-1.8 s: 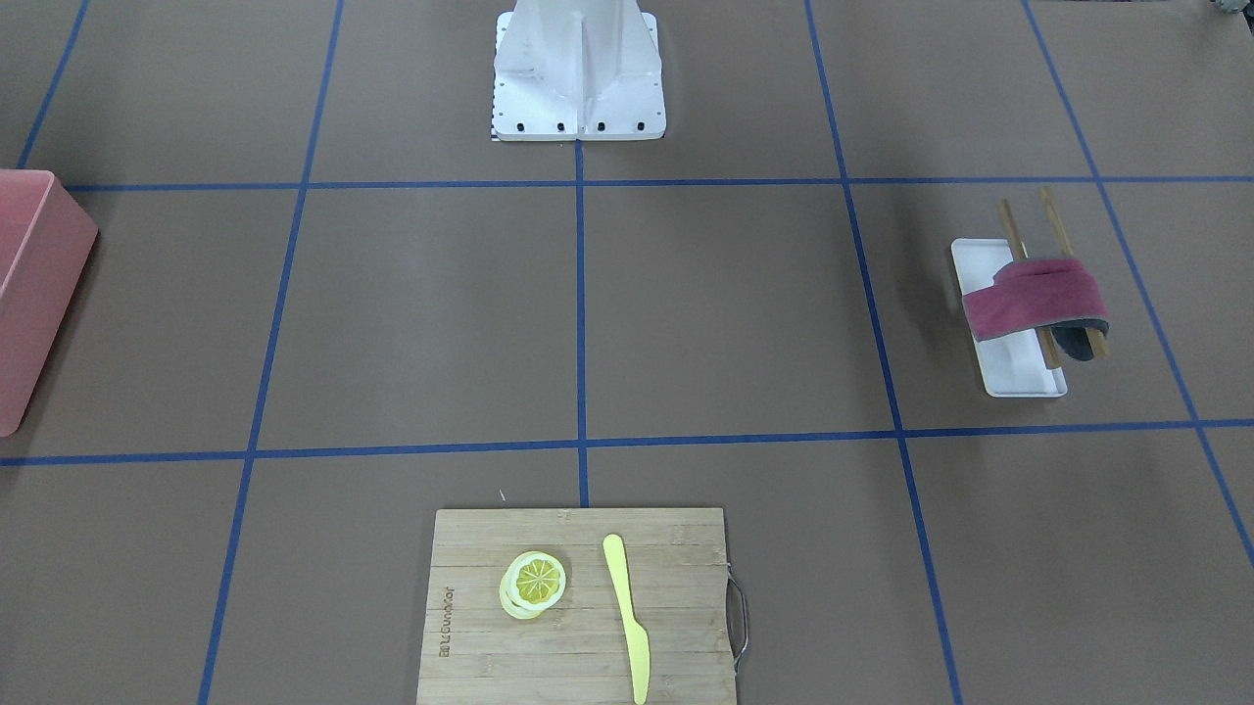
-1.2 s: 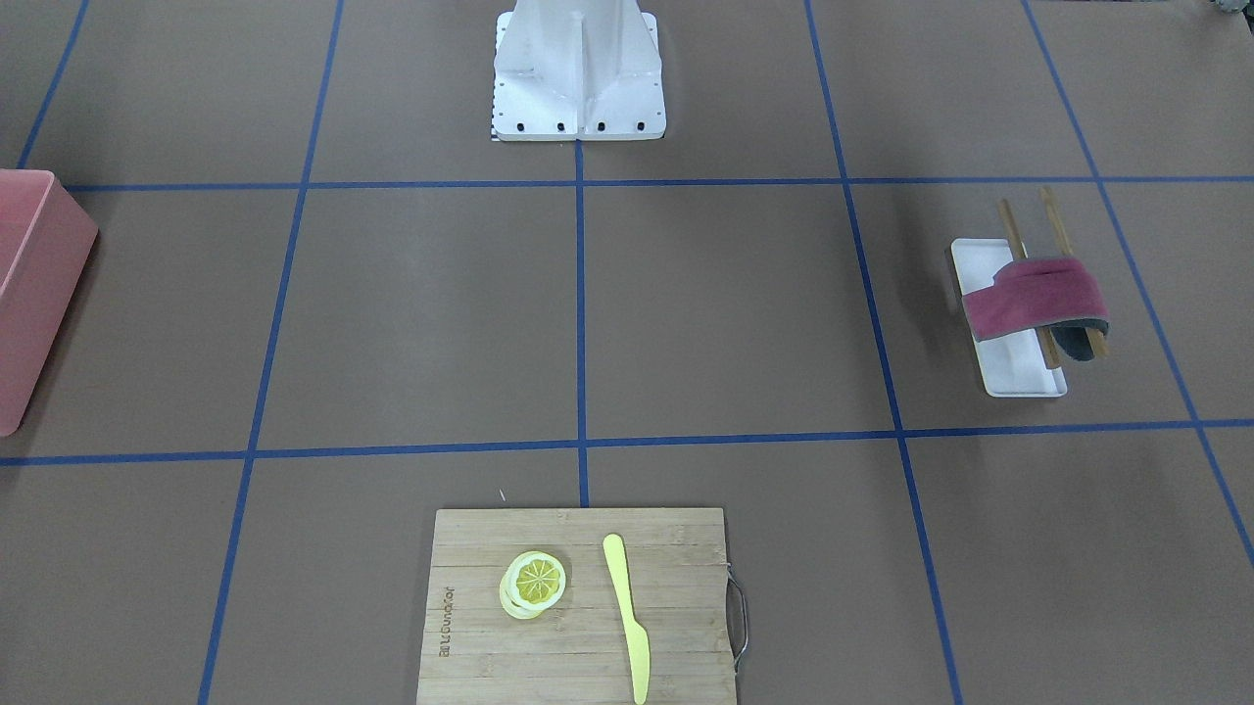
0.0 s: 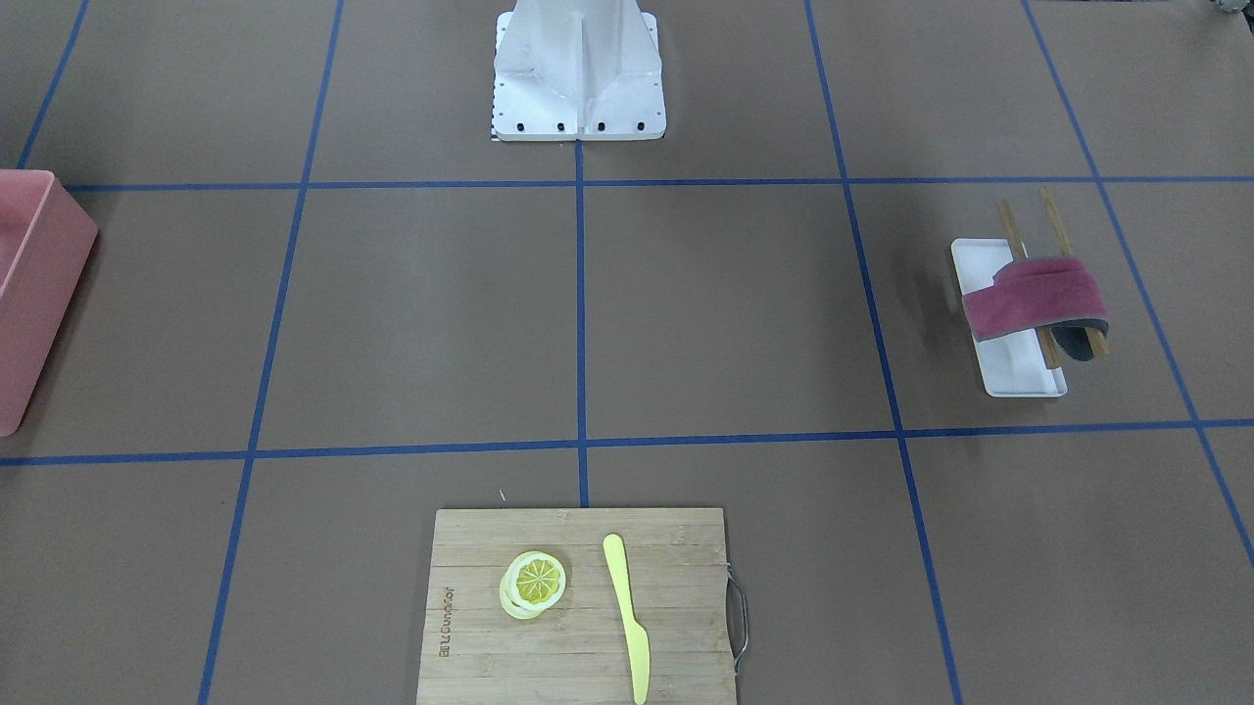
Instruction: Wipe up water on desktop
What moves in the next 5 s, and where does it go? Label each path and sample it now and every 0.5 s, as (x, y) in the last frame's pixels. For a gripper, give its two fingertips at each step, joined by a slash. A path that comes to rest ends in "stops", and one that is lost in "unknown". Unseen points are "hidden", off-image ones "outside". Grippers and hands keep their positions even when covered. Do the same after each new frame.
pink and grey cloth: (1038, 304) (1038, 304) (1038, 304) (1038, 304) (1038, 304) (1037, 305) (1037, 305) (1081, 304) (1039, 309) (945, 317) (852, 325)
robot's left gripper: outside outside (1208, 313)/(1146, 313) (1139, 315)/(1081, 315) (1123, 318)/(1074, 319) (1111, 322)/(1075, 323) (1096, 322)/(1092, 322) (1144, 317)/(1140, 317) (1182, 304)/(1179, 304) (1075, 322)/(1072, 323) (843, 330)/(840, 332)

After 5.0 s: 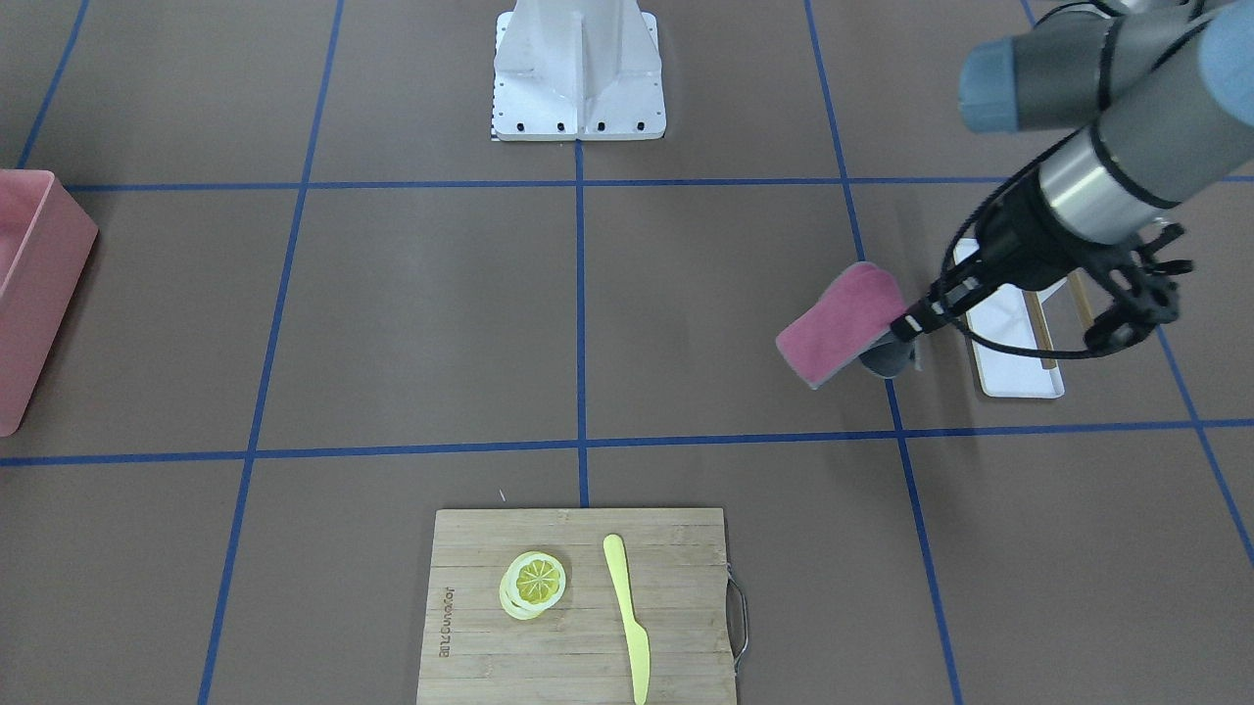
pink and grey cloth: (846, 325) (752, 315) (658, 304) (564, 294) (505, 289) (474, 284) (458, 279) (455, 273) (456, 265) (438, 266) (376, 285)
robot's left gripper: (835, 330)/(832, 332) (708, 308)/(706, 310) (649, 290)/(646, 293) (589, 294)/(587, 297) (530, 287)/(528, 290) (495, 264)/(492, 267) (492, 261)/(489, 264) (493, 263)/(490, 265) (502, 269)/(490, 280) (563, 273)/(512, 322) (702, 321)/(648, 366)
robot's right gripper: outside (28, 248)/outside (257, 228)/(183, 301) (409, 229)/(346, 297) (458, 220)/(399, 285) (476, 219)/(423, 278) (473, 233)/(442, 267) (466, 237)/(454, 249) (459, 241)/(457, 243) (442, 243)/(440, 246) (346, 271)/(344, 273)

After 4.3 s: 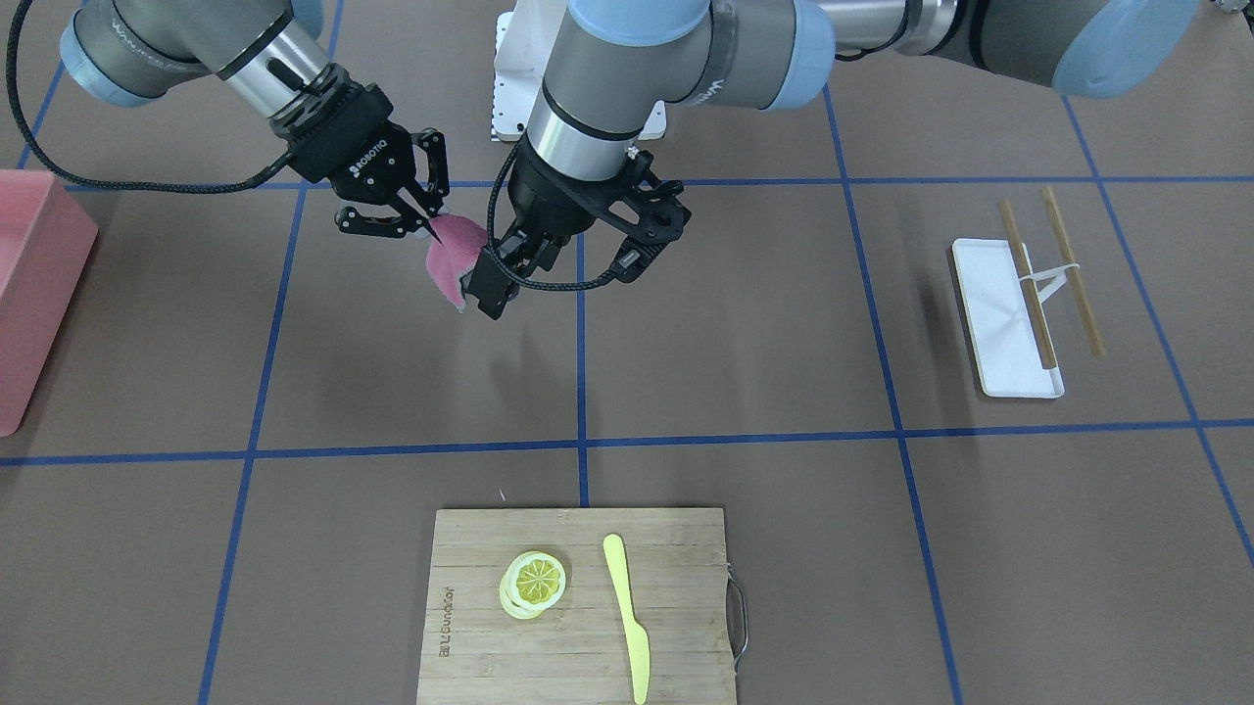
pink and grey cloth: (457, 260) (395, 279) (333, 298) (272, 317) (278, 328) (300, 327) (347, 308) (388, 291) (406, 286) (404, 296) (354, 342)
robot's left gripper: (536, 269)/(494, 307) (656, 308)/(604, 355) (794, 321)/(732, 363) (959, 293)/(883, 323) (1065, 287)/(988, 317) (1128, 288)/(1048, 316) (1159, 294)/(1076, 321) (1172, 304)/(1091, 333) (1182, 303)/(1104, 333) (1222, 296)/(1139, 320) outside/(1189, 289)
robot's right gripper: (454, 242)/(452, 245) (378, 258)/(375, 260) (294, 294)/(291, 296) (227, 311)/(224, 313) (242, 315)/(239, 316) (290, 326)/(287, 327) (358, 306)/(356, 308) (419, 258)/(417, 260) (444, 231)/(442, 233) (393, 290)/(390, 292) (300, 358)/(297, 360)

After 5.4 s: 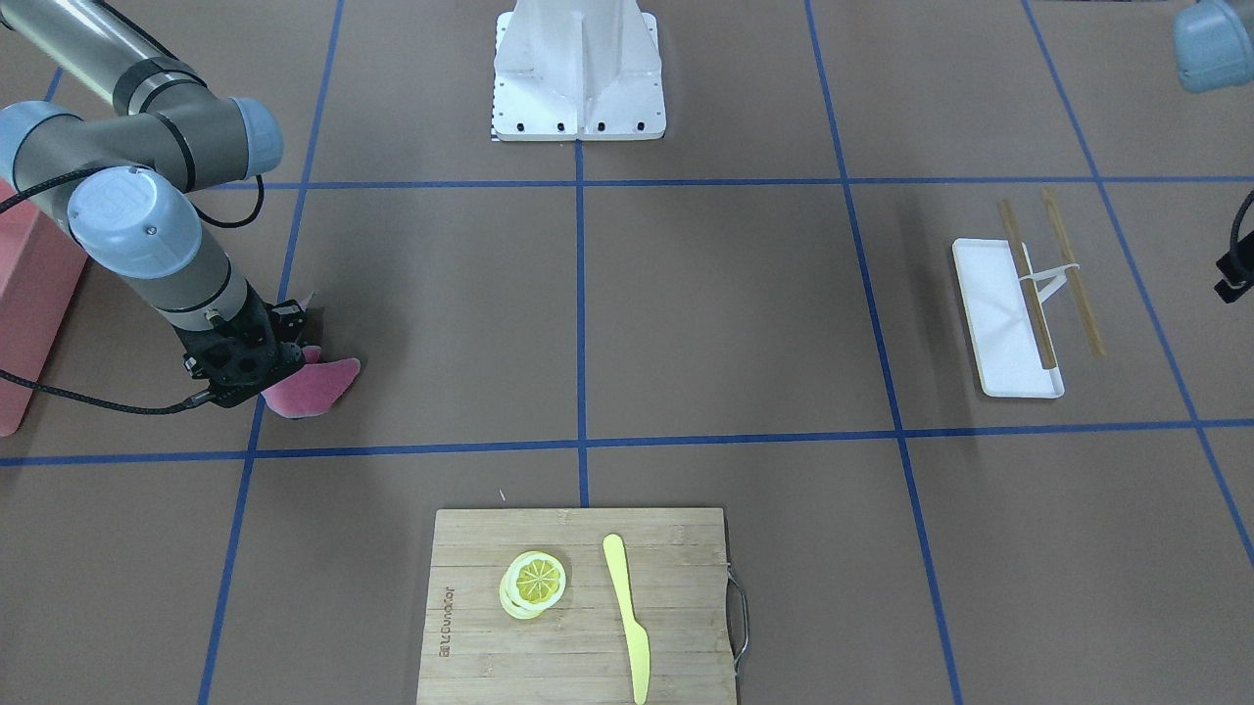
pink and grey cloth: (310, 382) (338, 342) (354, 310) (370, 278) (329, 313) (267, 371) (179, 386) (59, 317) hidden hidden hidden
robot's right gripper: (291, 359)/(289, 361) (348, 293)/(345, 295) (390, 219)/(387, 220) (363, 251)/(360, 252) (298, 310)/(295, 311) (248, 370)/(245, 372) (149, 395)/(145, 396) outside outside outside outside

